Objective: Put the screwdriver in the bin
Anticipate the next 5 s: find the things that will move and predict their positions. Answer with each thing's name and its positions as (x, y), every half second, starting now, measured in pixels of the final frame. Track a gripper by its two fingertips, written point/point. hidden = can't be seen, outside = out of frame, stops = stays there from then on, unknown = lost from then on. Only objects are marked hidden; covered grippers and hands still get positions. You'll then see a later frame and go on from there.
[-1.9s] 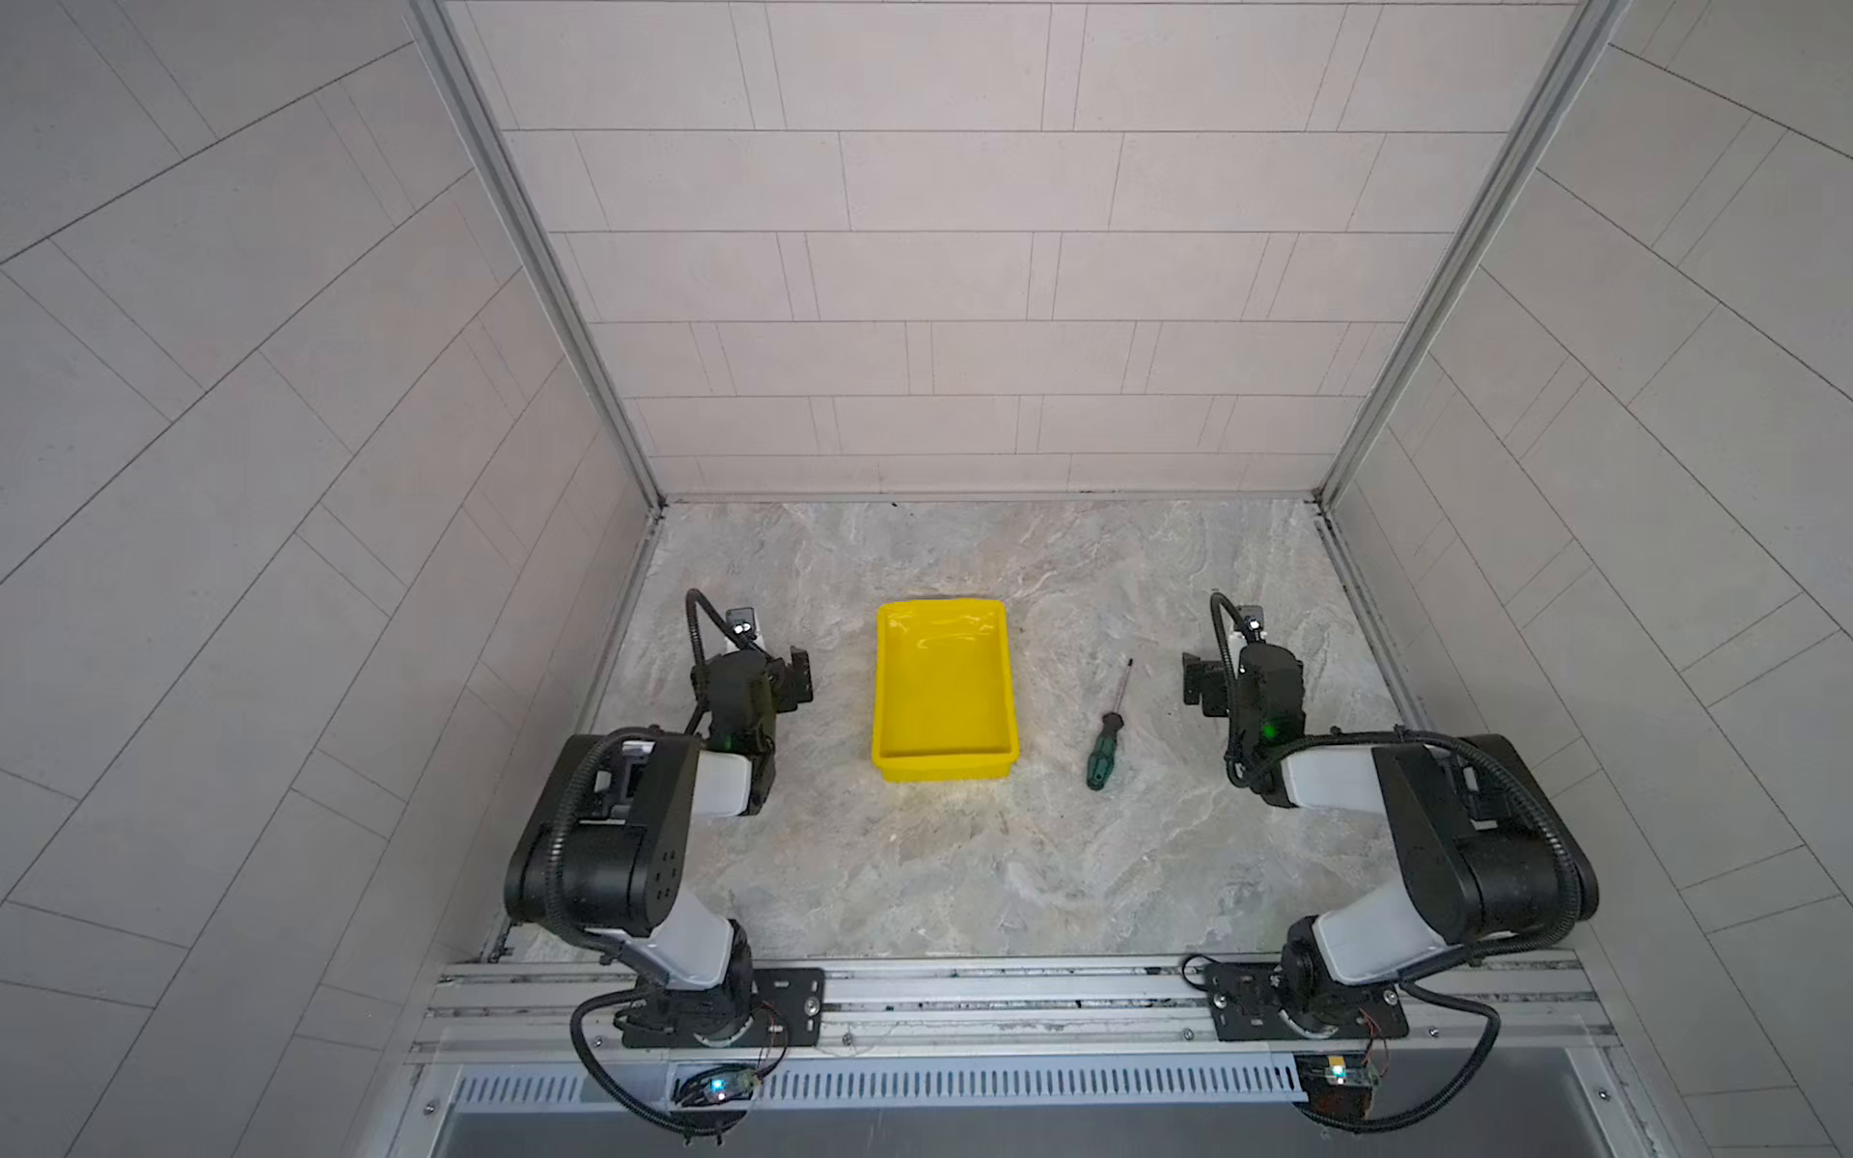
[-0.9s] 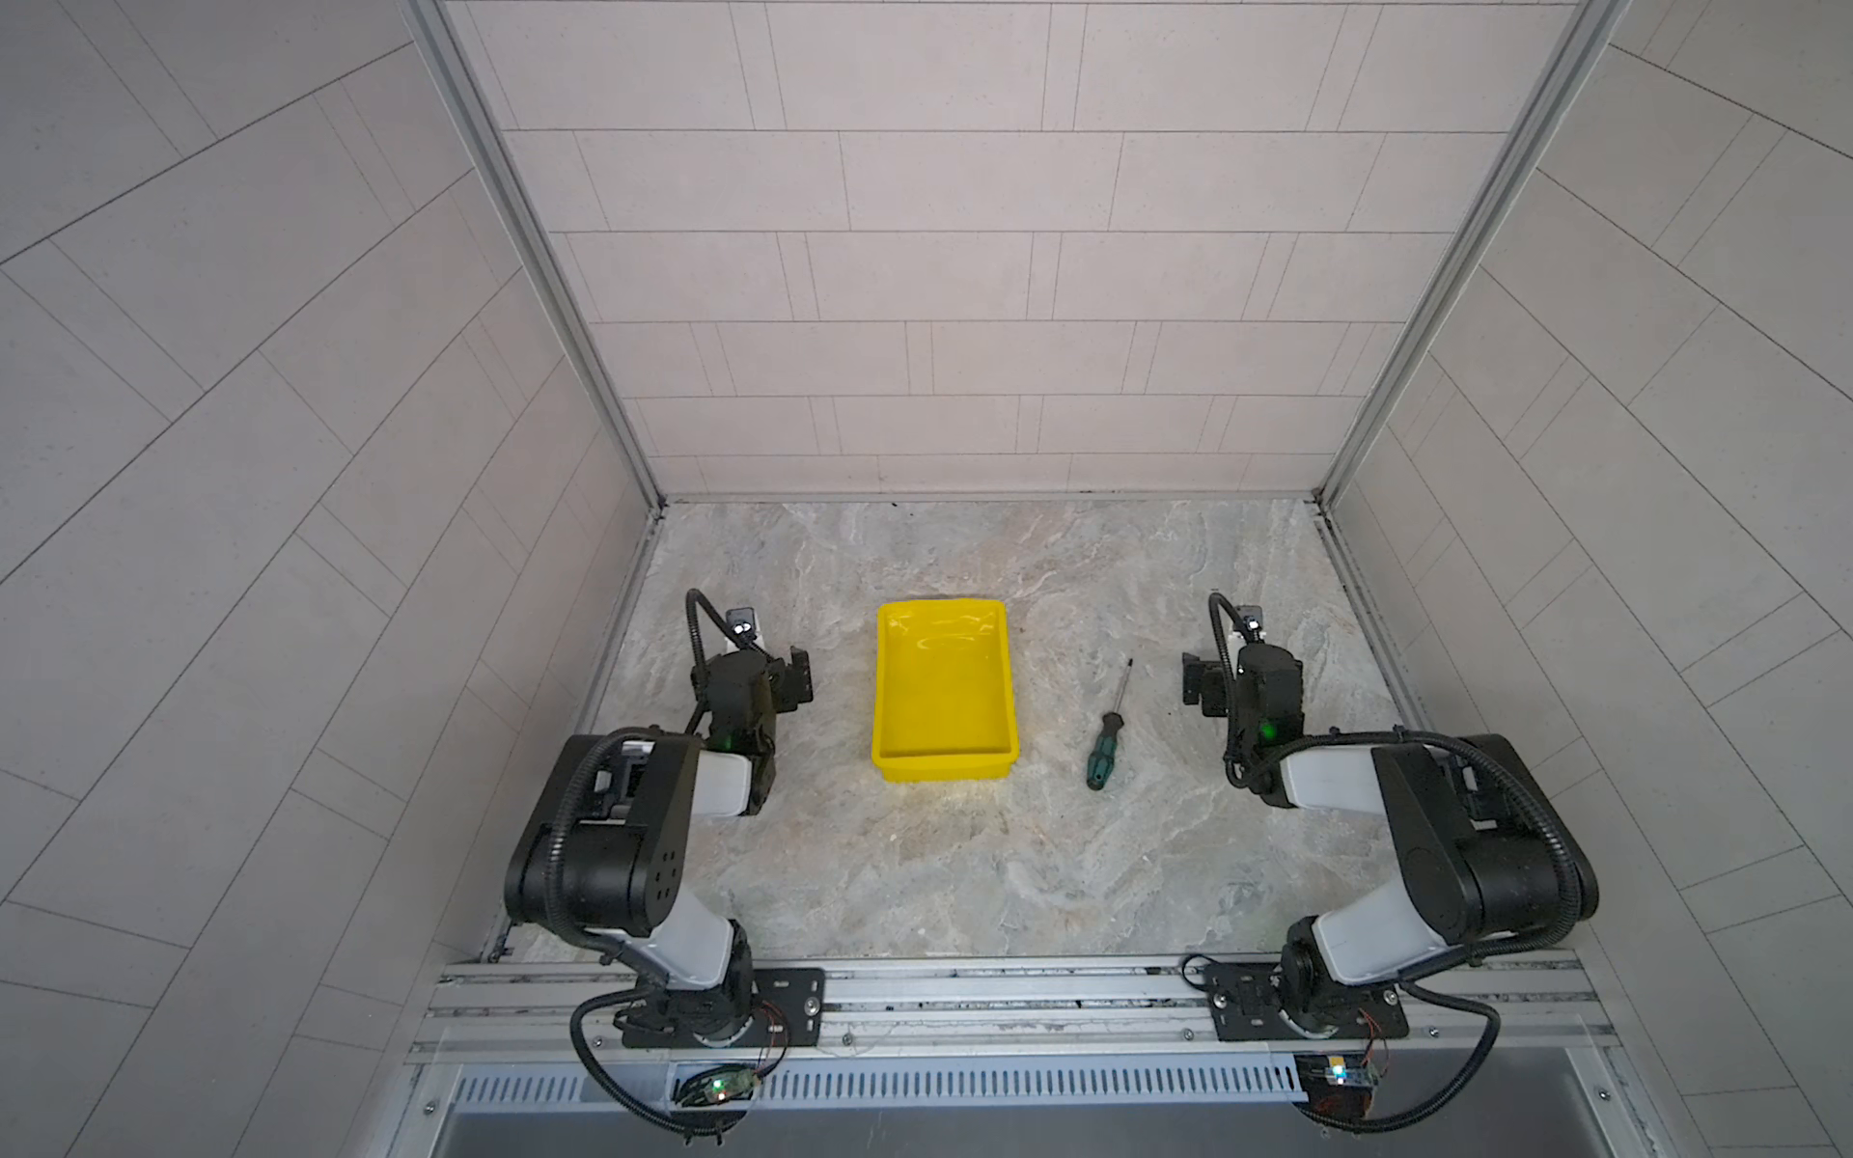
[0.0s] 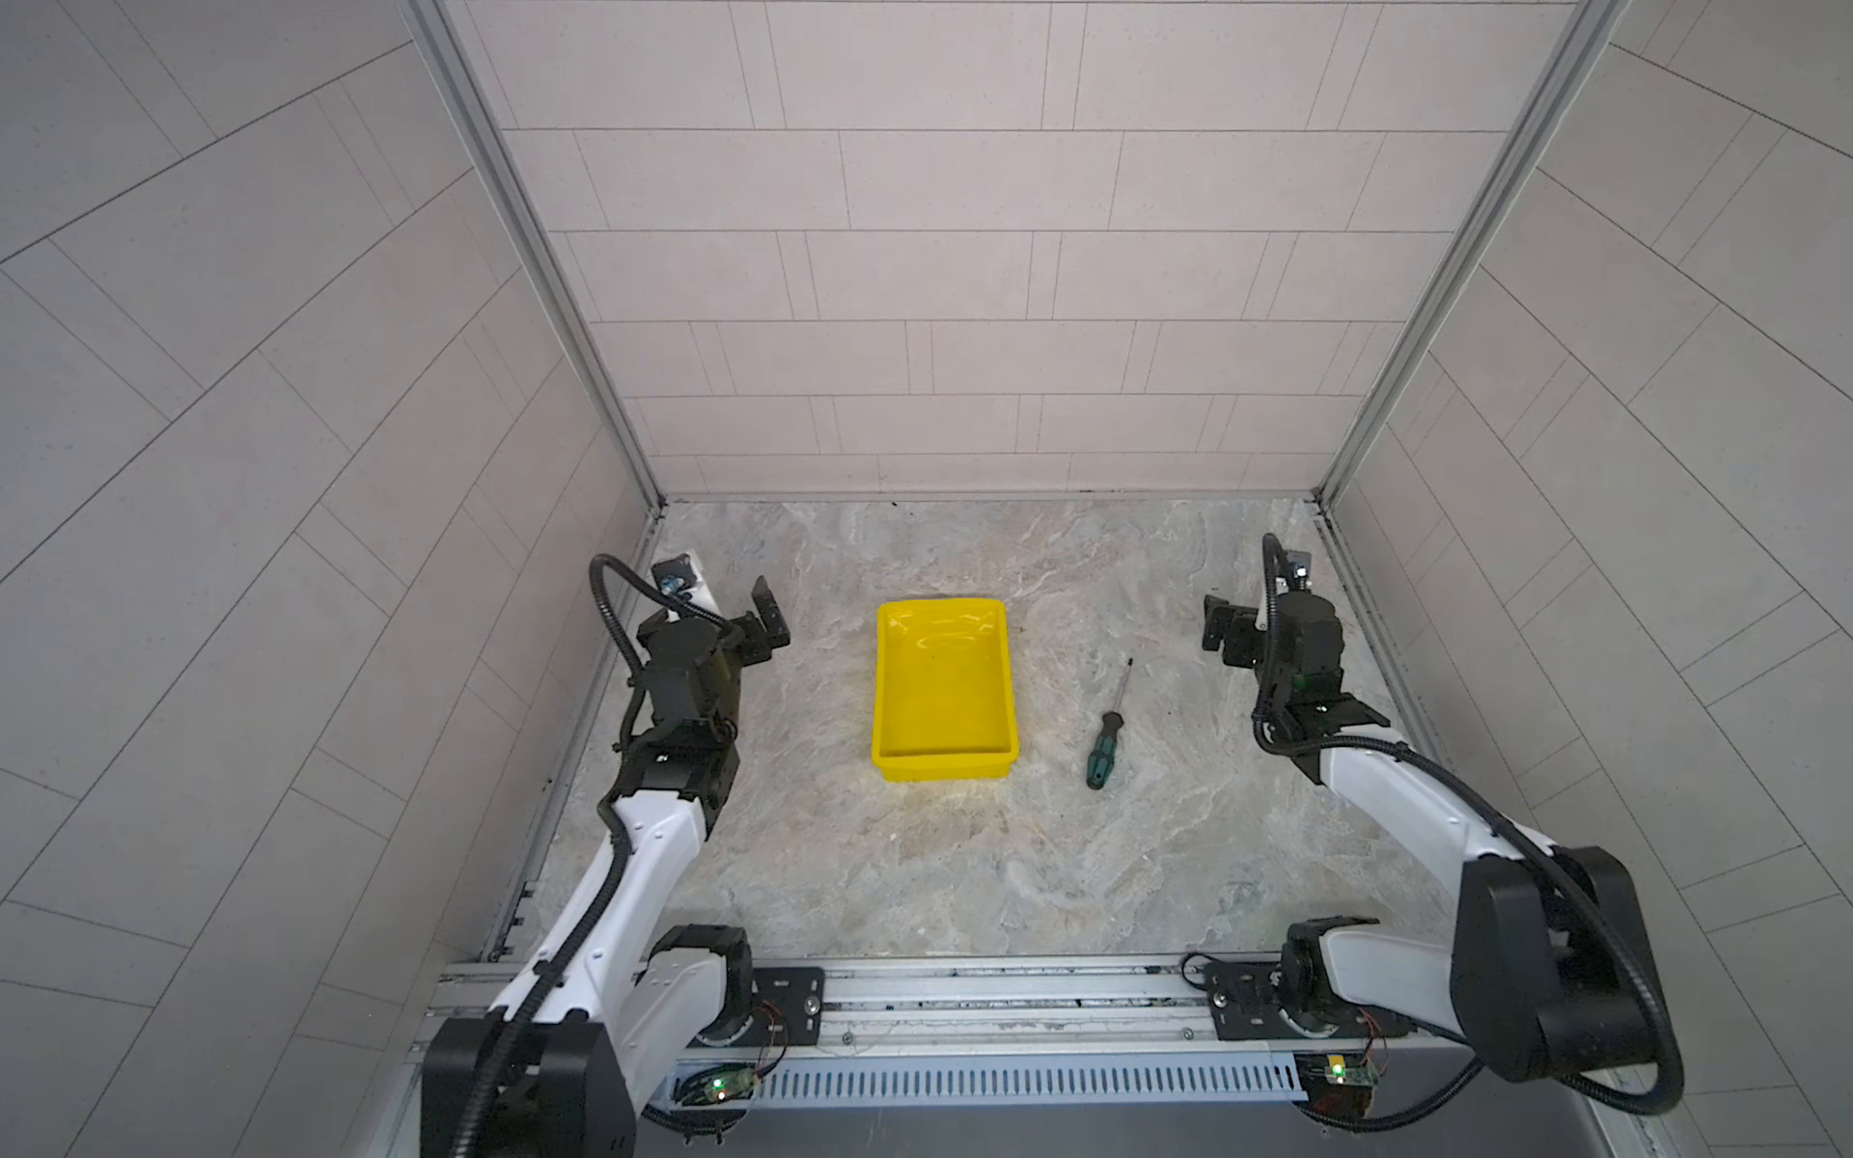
green-handled screwdriver: (1109, 730) (1109, 730) (1109, 730) (1109, 730) (1109, 730) (1102, 727) (1105, 717) (1112, 706) (1041, 663) (961, 674) (950, 695)
right gripper: (1210, 599)/(1233, 608) (1155, 639)/(1178, 647) (1099, 678)/(1122, 687) (1093, 707)/(1119, 713) (1097, 724)/(1118, 730) (1090, 724)/(1111, 728) (1093, 712)/(1114, 715) (1100, 695)/(1121, 698) (1030, 649)/(1052, 648) (947, 662)/(971, 657) (935, 689)/(956, 681)

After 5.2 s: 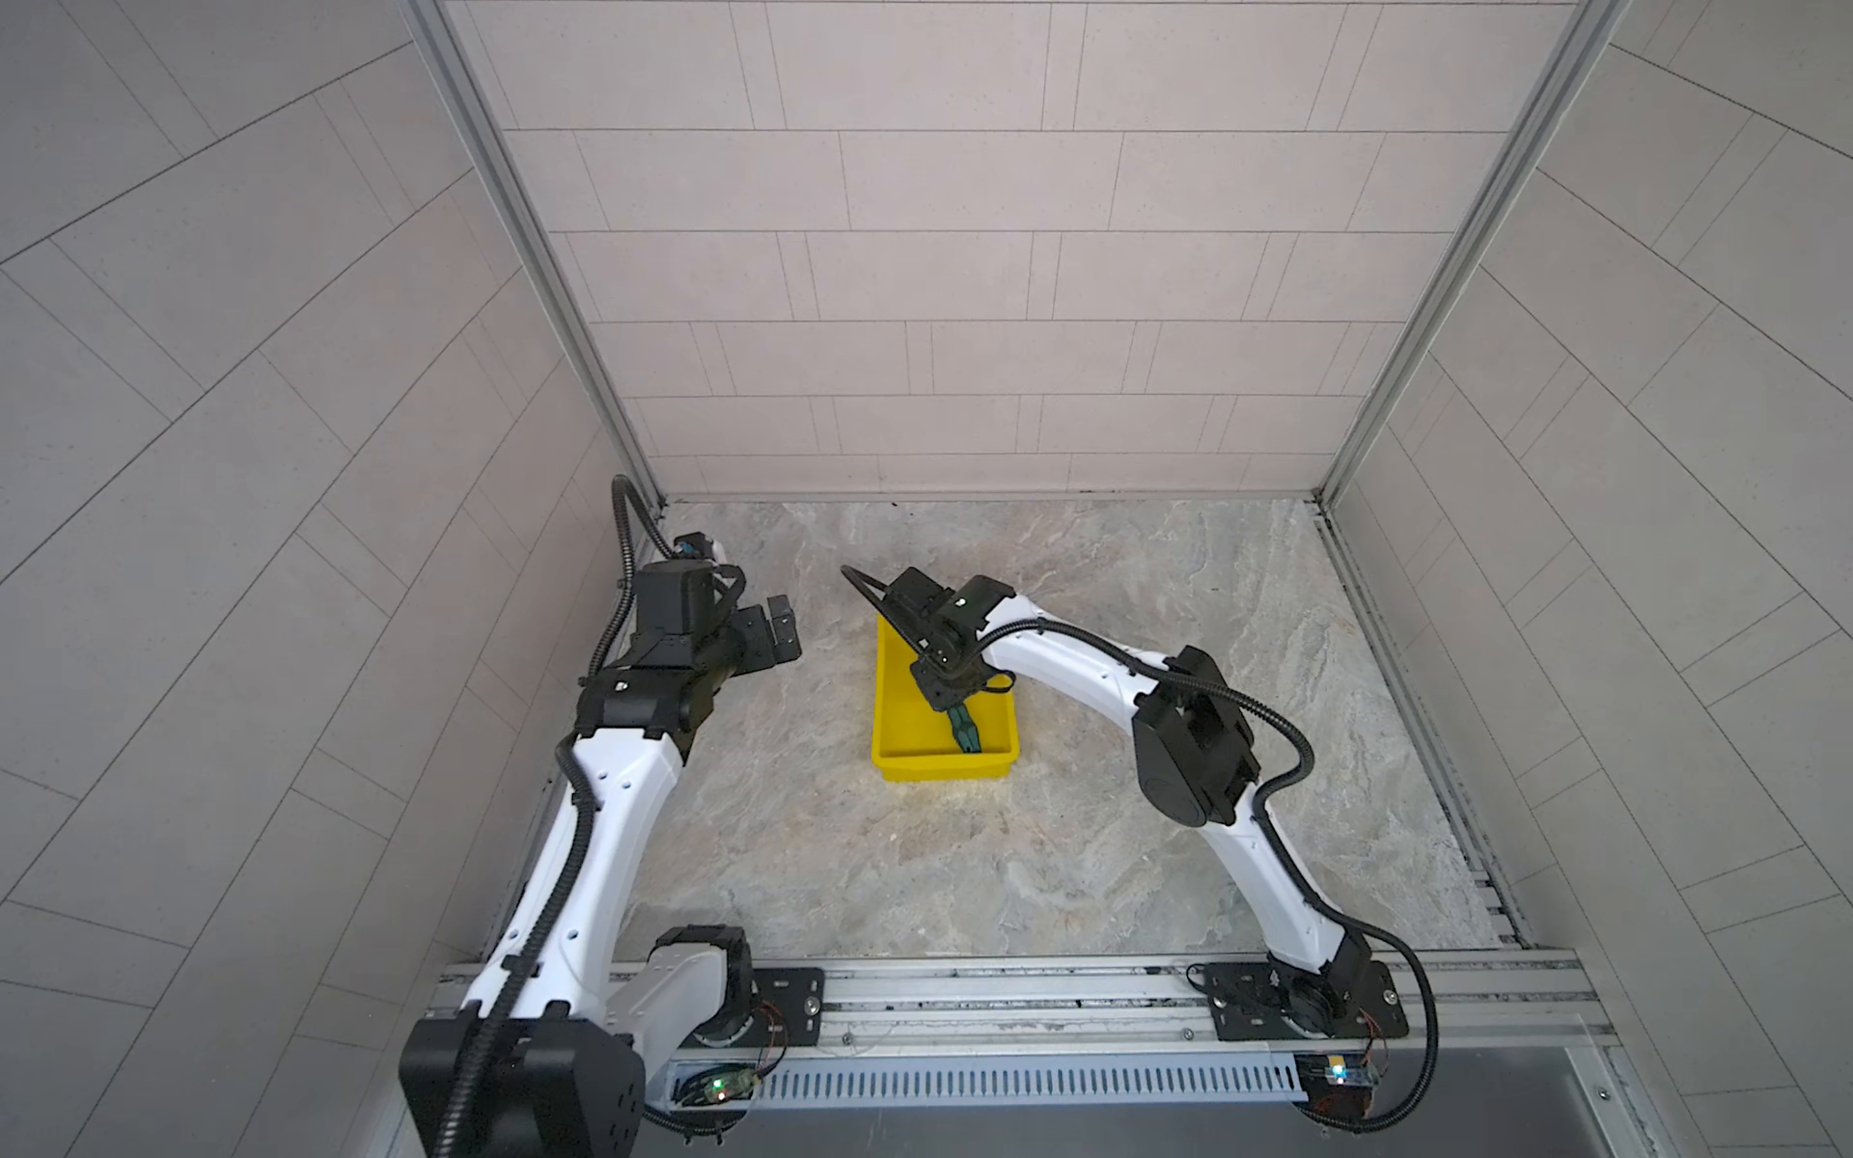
left gripper: (782, 599)/(756, 608) (781, 602)/(754, 612) (779, 604)/(753, 615) (787, 629)/(761, 643) (791, 646)/(767, 663) (786, 648)/(767, 667) (787, 649)/(770, 668) (792, 650)/(775, 666) stops
right gripper: (938, 698)/(958, 689) (939, 668)/(962, 670) (940, 637)/(966, 650) (1031, 636)/(1059, 651) (1119, 639)/(1147, 651) (1166, 633)/(1190, 641) (1185, 636)/(1208, 642) (1187, 643)/(1209, 651) stops

